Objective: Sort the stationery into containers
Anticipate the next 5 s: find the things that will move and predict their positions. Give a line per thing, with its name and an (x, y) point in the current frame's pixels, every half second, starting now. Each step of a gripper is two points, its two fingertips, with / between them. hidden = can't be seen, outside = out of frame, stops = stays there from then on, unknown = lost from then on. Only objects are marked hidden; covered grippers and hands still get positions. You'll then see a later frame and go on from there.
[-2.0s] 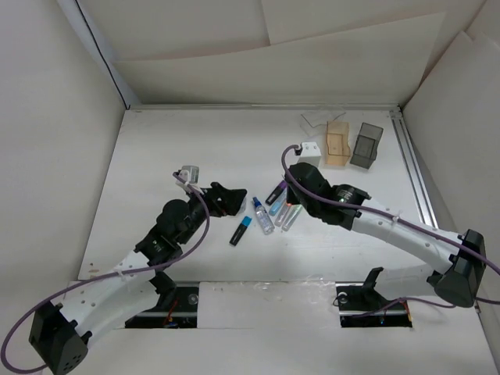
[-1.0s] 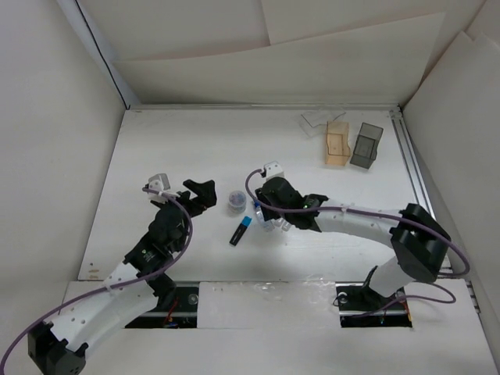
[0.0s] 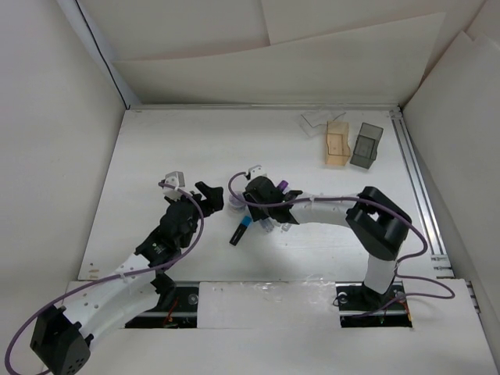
clear spray bottle with blue cap: (262, 216) (267, 210) (301, 145) hidden (317, 106) hidden (320, 117) stops
robot's left gripper: (200, 193)/(220, 187) (201, 193)/(222, 188) (208, 194)/(228, 190) (213, 194)/(231, 191) (217, 193)/(235, 191) (218, 194)/(236, 192) (219, 194)/(236, 192) (219, 194)/(237, 192) (218, 192)/(232, 190) (199, 196)/(214, 189) (189, 198)/(206, 189)
robot's right gripper: (253, 212)/(263, 207) (257, 208)/(264, 205) (294, 139)/(302, 139) (322, 104)/(327, 109) (324, 93)/(328, 99) (325, 98)/(329, 104) (329, 100)/(333, 106) (324, 103)/(332, 113) (308, 115)/(308, 115) (243, 186)/(265, 176) (232, 216)/(251, 202)

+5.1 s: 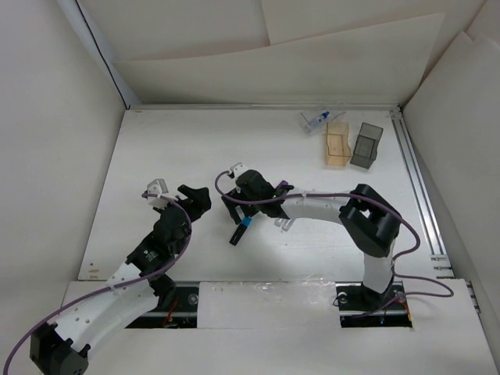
robot's left gripper: (189, 198)/(205, 188) (191, 198)/(208, 188) (194, 196)/(211, 187) (216, 201)/(234, 197) (220, 199)/(237, 196) (220, 199)/(238, 196) (221, 199)/(237, 196) (222, 197)/(234, 195) stops
robot's right gripper: (232, 215)/(251, 202) (231, 207)/(246, 198) (235, 197)/(248, 190) (300, 103)/(315, 106) (316, 108)/(330, 112) (319, 108)/(337, 113) (323, 93)/(344, 100) (298, 142)/(298, 142) (275, 186)/(291, 184) (272, 187)/(286, 185) (273, 184)/(279, 183)

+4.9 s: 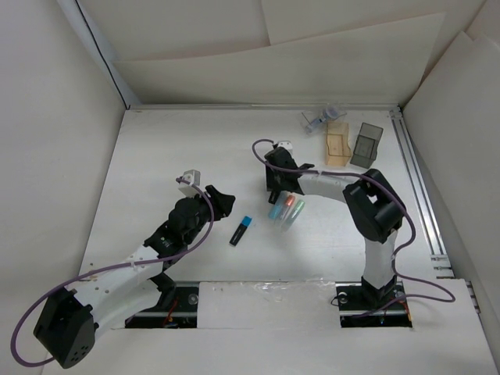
black marker with purple cap: (277, 190) (272, 183) (318, 145) (339, 133) (336, 145) (341, 148) hidden hidden (341, 148) stops
black marker with blue cap: (241, 230) (241, 230) (241, 230) (241, 230) (241, 230) (241, 230) (241, 230) (253, 224) (272, 208) (316, 170) (343, 138)
robot's left gripper: (223, 198)/(233, 196) (222, 198)/(233, 196) (223, 199)/(234, 197) (225, 198)/(235, 196) (223, 204)/(240, 202) (225, 212)/(240, 211) (233, 219)/(250, 220) (248, 224)/(255, 225) (267, 200)/(274, 201) (326, 146)/(333, 146) (339, 131)/(345, 130)
robot's right gripper: (271, 185)/(283, 184) (270, 177)/(275, 177) (336, 120)/(342, 122) (343, 125)/(349, 126) (337, 129)/(350, 131) (343, 131)/(343, 131) (320, 149)/(333, 151) (318, 154)/(331, 156) (325, 153)/(345, 156) (358, 129)/(382, 135) (353, 136)/(377, 141)

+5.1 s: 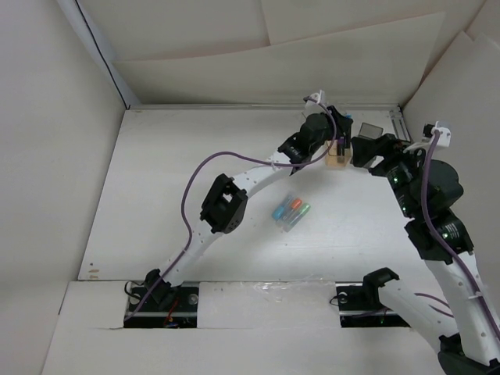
black marker with blue cap: (348, 131) (340, 134) (337, 131) (331, 141) hidden hidden (329, 145) stops
translucent green highlighter: (297, 217) (297, 217) (297, 217) (297, 217) (297, 217) (297, 217) (297, 217) (296, 216) (298, 213) (309, 196) (343, 156)
robot's left gripper: (344, 122)/(350, 120) (335, 126)/(341, 124) (333, 119)/(339, 118) (327, 126)/(341, 124) (320, 129)/(337, 128) (286, 112)/(294, 110) (257, 197)/(265, 197) (250, 200)/(259, 200) stops
robot's right gripper: (354, 136)/(377, 141) (352, 145)/(374, 142) (345, 148)/(366, 144) (342, 147)/(364, 143) (346, 146)/(360, 144) (336, 166)/(345, 167) (308, 209)/(315, 209) (295, 215)/(308, 216) (295, 207)/(307, 209) (305, 200)/(310, 201) (361, 131)/(366, 134)

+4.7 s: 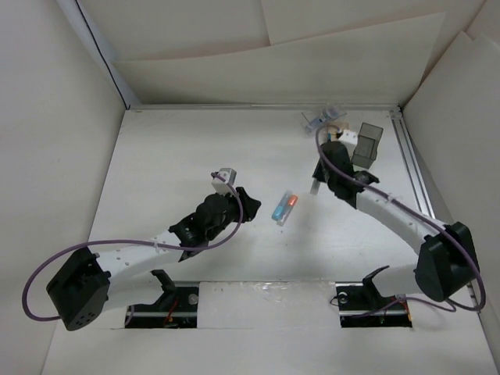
translucent light blue highlighter: (281, 205) (281, 205) (281, 205) (281, 205) (281, 205) (281, 205) (276, 204) (272, 203) stops
translucent orange highlighter: (287, 210) (287, 210) (287, 210) (287, 210) (287, 210) (287, 210) (290, 208) (294, 206) (297, 205) (362, 141) (361, 144)
translucent green highlighter: (318, 180) (362, 139) (373, 141) (367, 148) stops
robot's right gripper: (319, 168)/(324, 170) (368, 128)/(373, 130) (379, 131)/(384, 133) (371, 130)/(385, 136) (333, 143)/(333, 143) (285, 204)/(300, 202) (284, 206)/(296, 205) (290, 202)/(298, 202) (305, 185)/(309, 185) (370, 127)/(374, 128) (369, 135)/(381, 139)

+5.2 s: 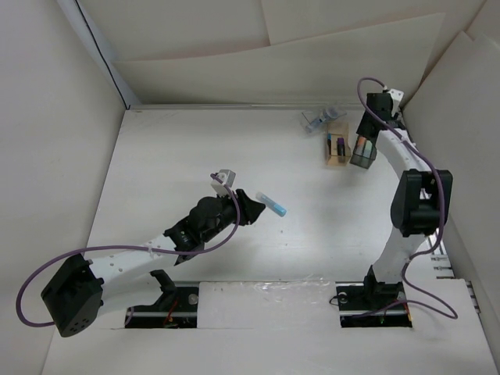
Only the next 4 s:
translucent light blue highlighter: (271, 204) (271, 204) hidden (273, 198) (334, 145) (368, 146) (368, 149) (367, 152) hidden
robot's left gripper: (256, 203)/(264, 204) (245, 200)/(253, 200) (230, 196)/(239, 196) (231, 197)/(240, 197) (239, 203)/(250, 203) (241, 206)/(254, 206) (241, 206)/(255, 207) (236, 200)/(259, 202) (227, 200)/(249, 203)
robot's right gripper: (368, 131)/(379, 135) (280, 188)/(291, 184) (267, 214)/(282, 205) (272, 199)/(276, 197) (353, 120)/(358, 121) (367, 137)/(372, 139) (362, 130)/(381, 138) (328, 132)/(355, 135) (296, 193)/(318, 183)

